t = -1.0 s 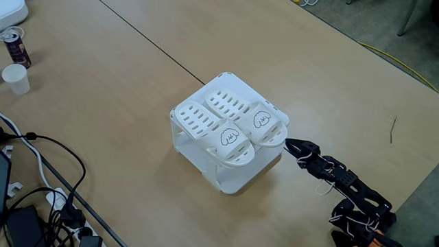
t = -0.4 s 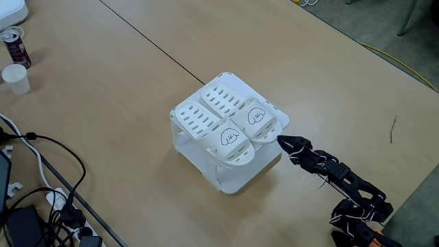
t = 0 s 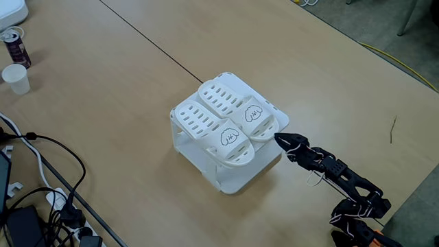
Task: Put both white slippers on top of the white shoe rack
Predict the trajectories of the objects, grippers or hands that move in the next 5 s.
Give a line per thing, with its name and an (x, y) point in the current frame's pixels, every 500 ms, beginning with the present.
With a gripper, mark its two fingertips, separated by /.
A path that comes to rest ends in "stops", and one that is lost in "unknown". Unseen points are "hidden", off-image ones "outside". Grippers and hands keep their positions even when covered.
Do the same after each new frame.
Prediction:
gripper: (275, 134)/(275, 135) (275, 134)/(274, 135) (262, 163)/(262, 164) (249, 180)/(249, 181) (243, 166)/(243, 167) (242, 164)/(242, 165) (276, 156)/(276, 157) (319, 142)/(318, 142) (369, 168)/(369, 167) (391, 191)/(391, 190) (391, 191)/(391, 190)

